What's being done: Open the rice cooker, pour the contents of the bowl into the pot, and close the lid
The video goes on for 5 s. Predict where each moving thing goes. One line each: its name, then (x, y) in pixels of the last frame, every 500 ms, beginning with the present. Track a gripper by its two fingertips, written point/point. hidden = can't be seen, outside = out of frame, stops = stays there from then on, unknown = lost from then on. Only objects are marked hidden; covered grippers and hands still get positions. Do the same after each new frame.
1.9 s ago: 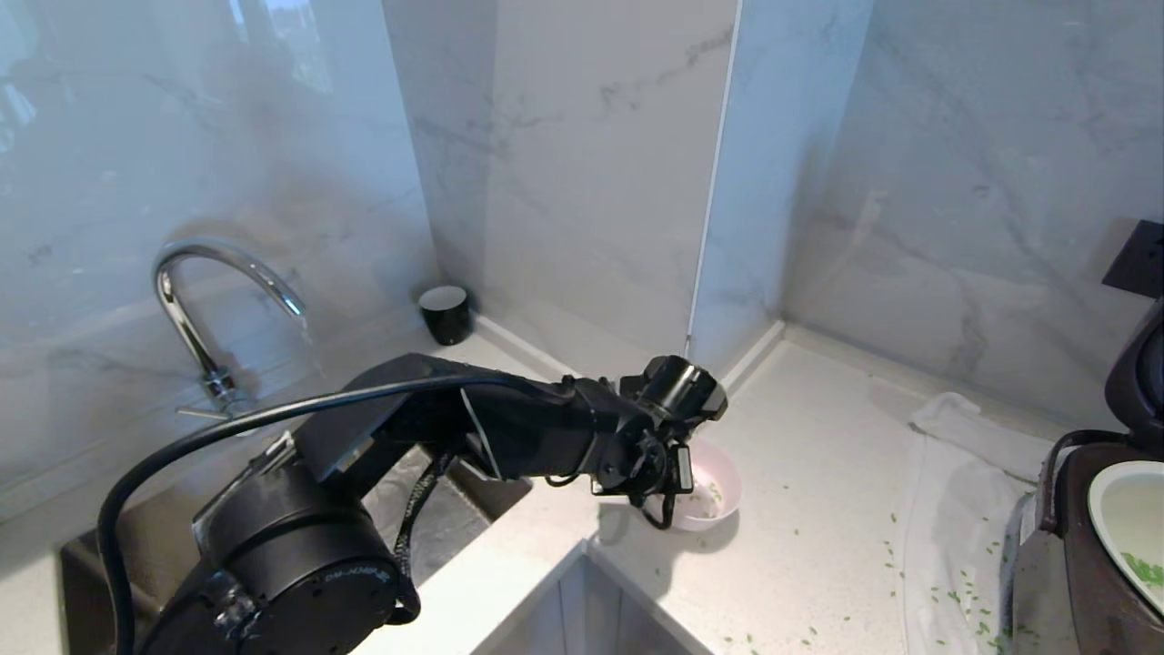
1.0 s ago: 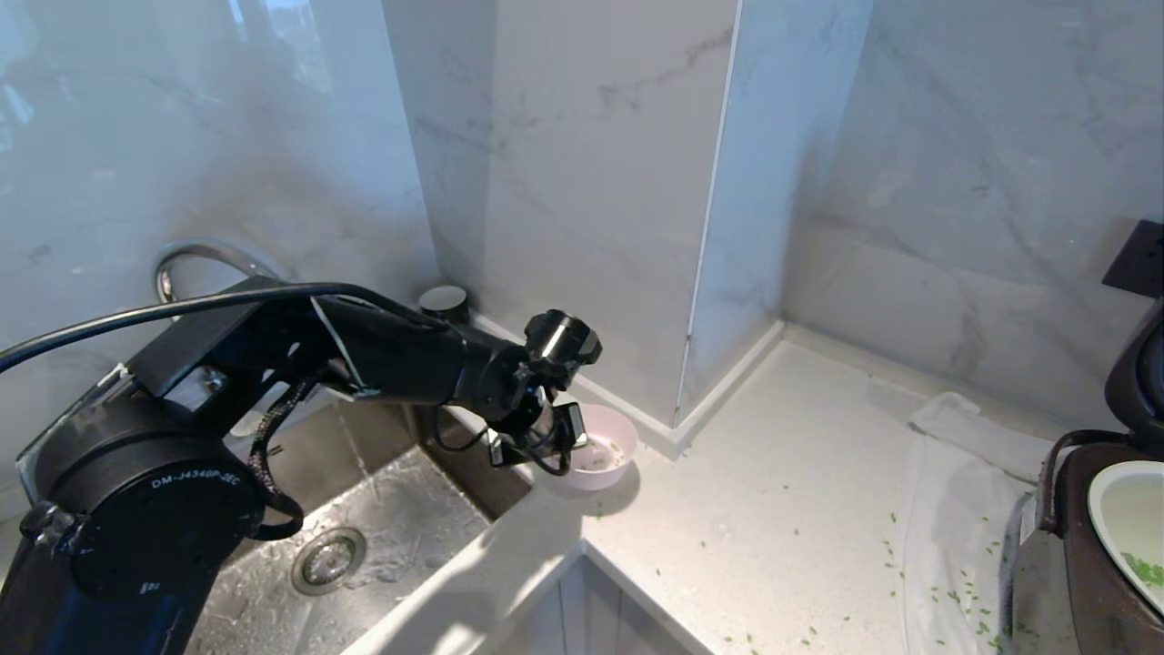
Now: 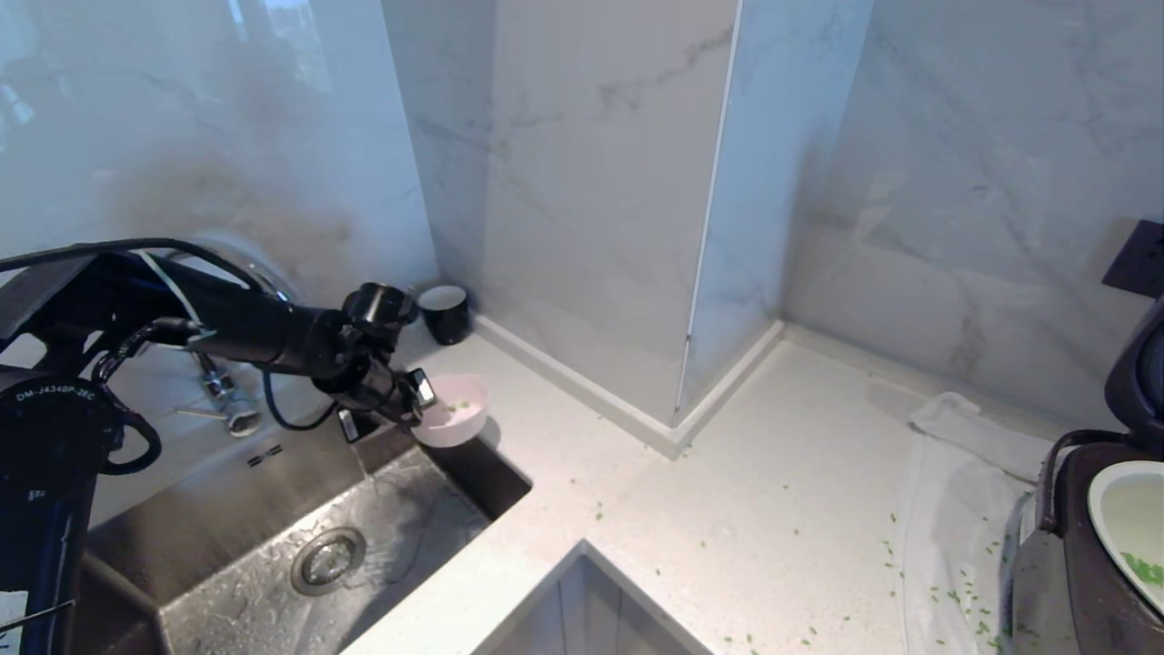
pink bowl: (447, 411) (386, 409) (350, 408) (330, 406) (333, 406) (335, 406) (337, 408) (340, 408) (340, 409) (352, 410) (368, 411)
robot's left gripper: (409, 426)/(411, 425) (347, 427)/(349, 426) (310, 425)/(312, 424) (292, 424)/(294, 423) (294, 424)/(296, 423) (295, 424)/(297, 422) (297, 424)/(299, 423) (302, 425)/(304, 424) (302, 425)/(304, 424) (303, 427)/(305, 425) (329, 427)/(331, 426)

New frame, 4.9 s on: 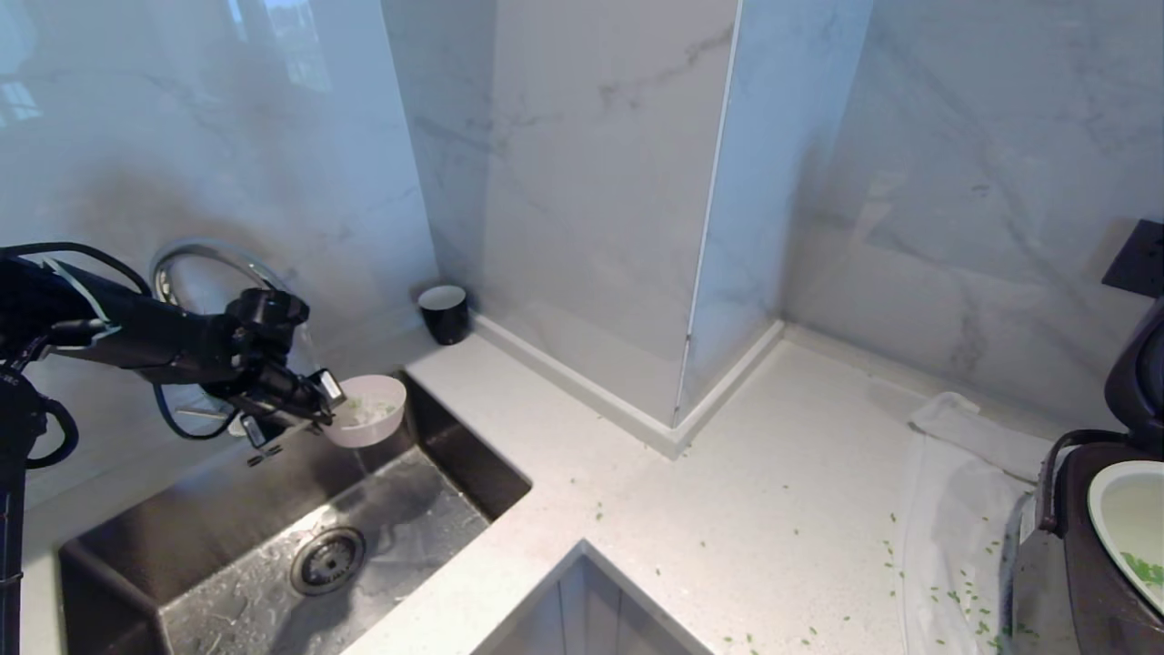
pink bowl: (362, 411) (404, 412) (437, 410) (459, 405) (503, 425) (546, 446) (581, 462) (617, 477) (630, 485) stops
robot's left gripper: (325, 427)/(327, 426) (364, 428)/(366, 427) (400, 422)/(402, 421) (425, 418)/(426, 417) (476, 439)/(478, 438) (523, 461)/(525, 460) (539, 466)/(541, 466) (576, 478)/(578, 477) (590, 485)/(592, 485) (579, 489)/(613, 482) (557, 470)/(617, 455)

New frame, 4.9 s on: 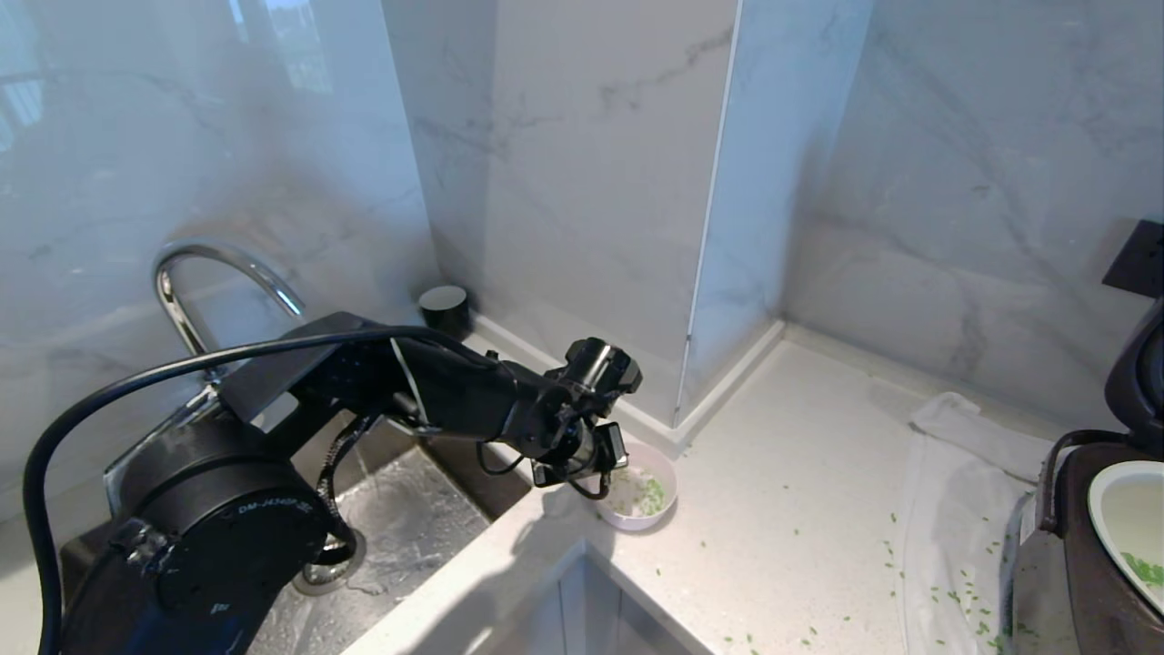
robot's left gripper: (564, 474)/(619, 461) (513, 470)/(580, 449) (429, 467)/(500, 433) (332, 461)/(406, 420) (266, 462)/(339, 415) (254, 448)/(281, 430) (211, 435)/(213, 433) (203, 420)/(205, 418) (199, 409)/(201, 408) (198, 411)/(200, 409) (246, 426)/(248, 425)

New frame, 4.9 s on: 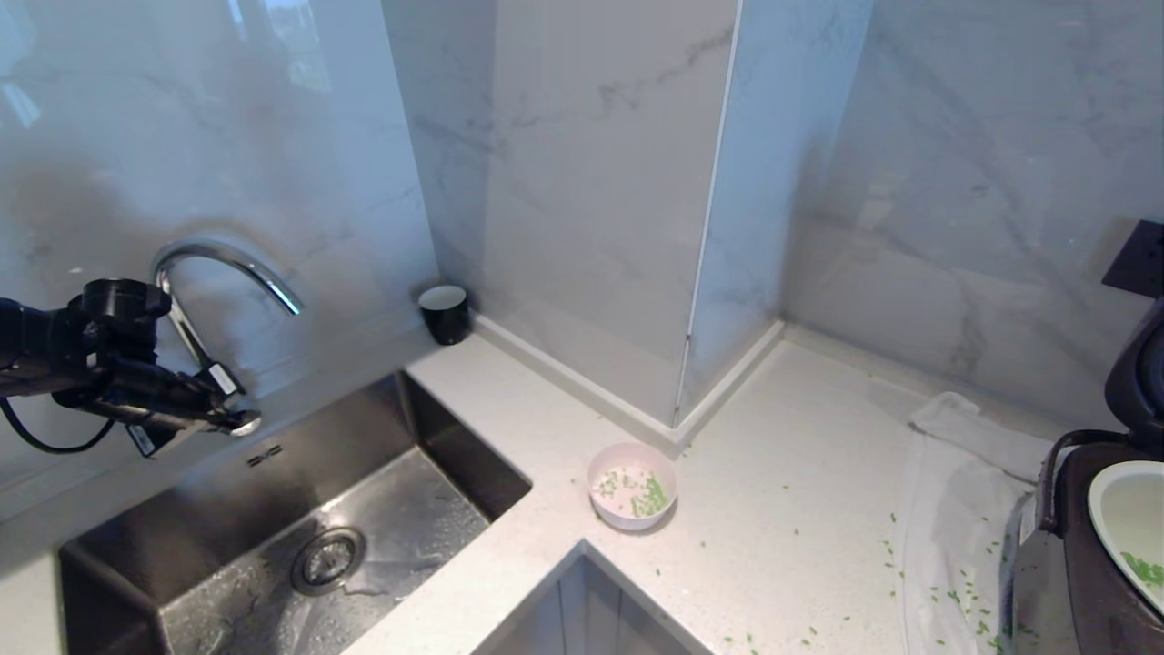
robot's left gripper: (239, 425)/(241, 424) (282, 452)/(284, 450) (286, 472)/(288, 471) (271, 496)/(274, 495) (158, 472)/(162, 471) outside outside outside outside outside outside

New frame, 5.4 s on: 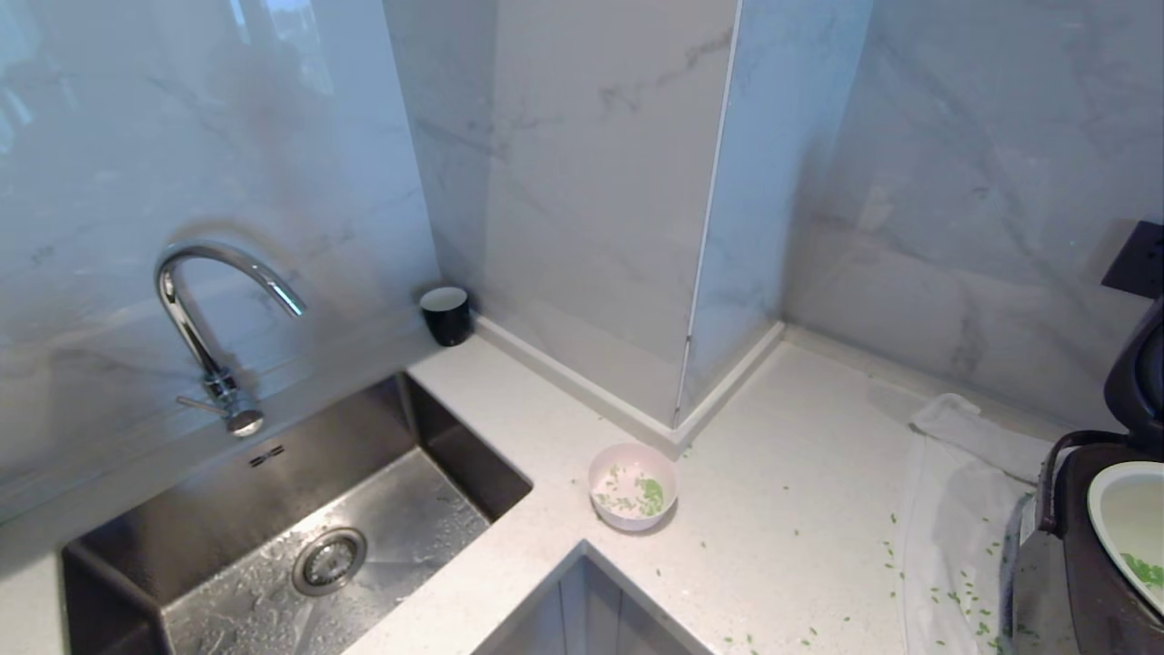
pink bowl: (631, 486) (630, 468) (599, 454) (495, 465) (288, 526) (167, 576) (105, 630) (94, 648) stops
chrome faucet handle: (226, 415) (236, 401) (209, 402) (147, 422) hidden hidden hidden hidden hidden hidden hidden

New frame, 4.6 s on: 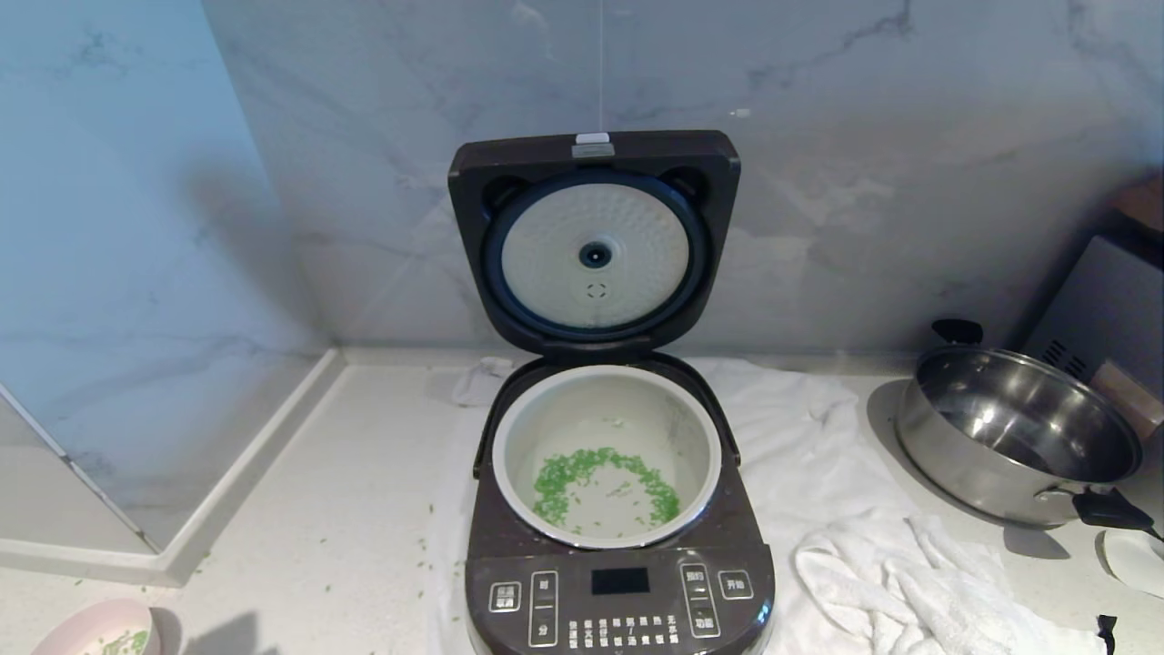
pink bowl: (93, 650) (93, 650) (93, 650) (93, 650) (93, 650) (93, 650) (98, 648) (107, 650) (124, 651) (151, 649) (176, 634)

